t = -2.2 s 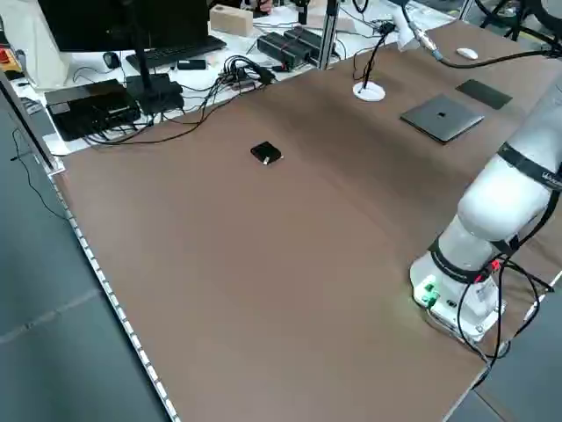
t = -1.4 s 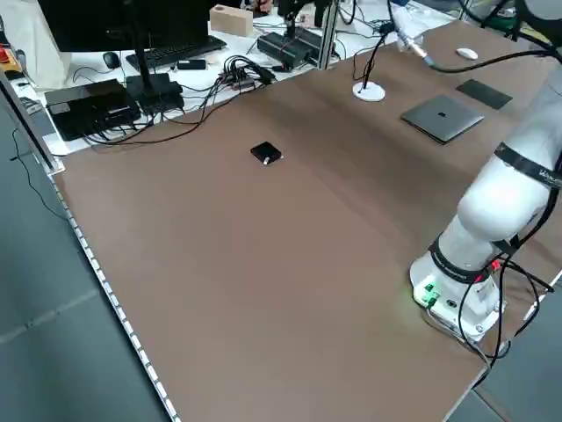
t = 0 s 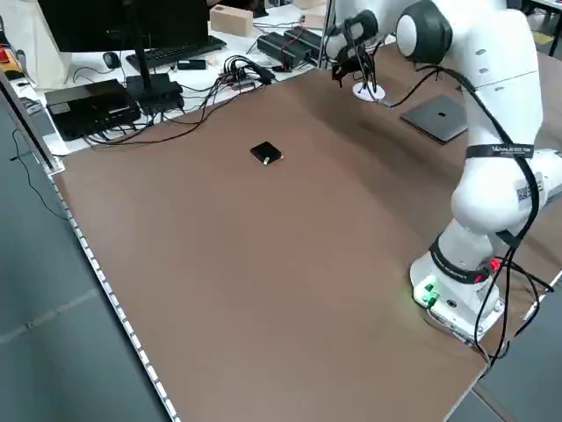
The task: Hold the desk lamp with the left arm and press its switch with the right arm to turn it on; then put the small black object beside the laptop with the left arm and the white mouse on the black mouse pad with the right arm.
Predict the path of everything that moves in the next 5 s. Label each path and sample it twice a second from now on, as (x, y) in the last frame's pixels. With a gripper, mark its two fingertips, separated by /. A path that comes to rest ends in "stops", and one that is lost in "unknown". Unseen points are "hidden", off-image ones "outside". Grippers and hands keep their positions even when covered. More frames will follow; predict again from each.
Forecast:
left gripper: (341, 87)/(366, 76) (360, 94)/(382, 83) (367, 95)/(388, 84) (371, 95)/(392, 84) (371, 96)/(386, 86) (371, 96)/(386, 86) (371, 96)/(386, 86) (371, 96)/(386, 86) (371, 96)/(387, 86) (371, 95)/(389, 84) (371, 94)/(391, 83)

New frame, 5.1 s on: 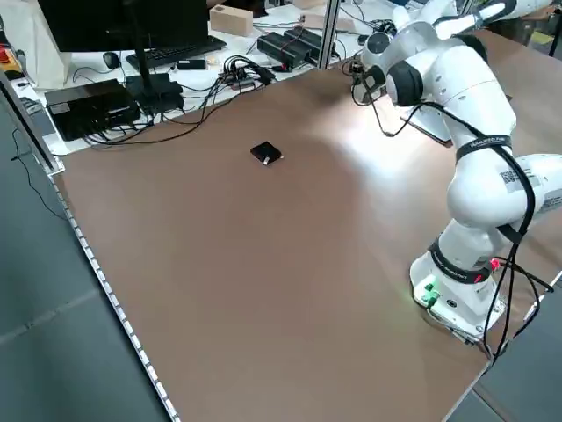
small black box: (266, 153) (266, 153) (266, 153) (266, 153) (266, 153) (266, 153) (266, 153) (266, 153) (266, 153) (266, 153) (289, 148)
left gripper: (371, 94)/(392, 83) (355, 94)/(378, 83) (339, 95)/(364, 84) (316, 94)/(341, 84) (293, 102)/(318, 93) (273, 125)/(296, 115) (255, 144)/(277, 134) (250, 152)/(272, 142) (254, 154)/(272, 146) (258, 156)/(272, 149) (282, 152)/(295, 145)

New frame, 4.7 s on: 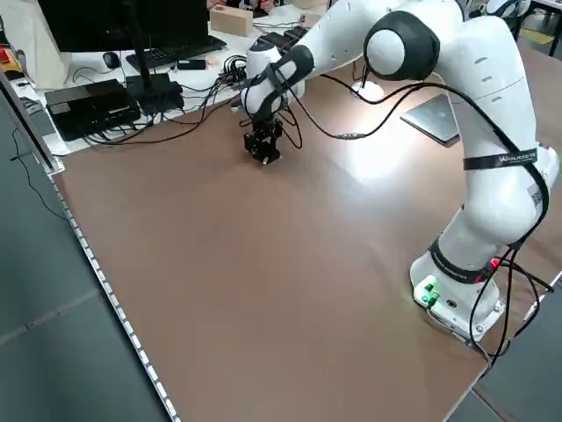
small black box: (266, 153) (304, 144) (342, 136) (379, 127) (387, 134) (395, 140) stops
white mouse: hidden hidden hidden (466, 48) (475, 67) (483, 85) (485, 89) stops
left gripper: (259, 157)/(272, 150) (297, 148)/(310, 142) (336, 139)/(348, 134) (374, 130)/(385, 126) (382, 137)/(393, 132) (389, 144)/(401, 138) (382, 135)/(396, 129) (370, 123)/(387, 117) (359, 111)/(378, 104) (333, 74)/(357, 66) (310, 35)/(338, 28)
right gripper: outside outside outside (464, 52)/(473, 47) (473, 70)/(482, 65) (482, 89)/(490, 83) outside outside outside outside outside

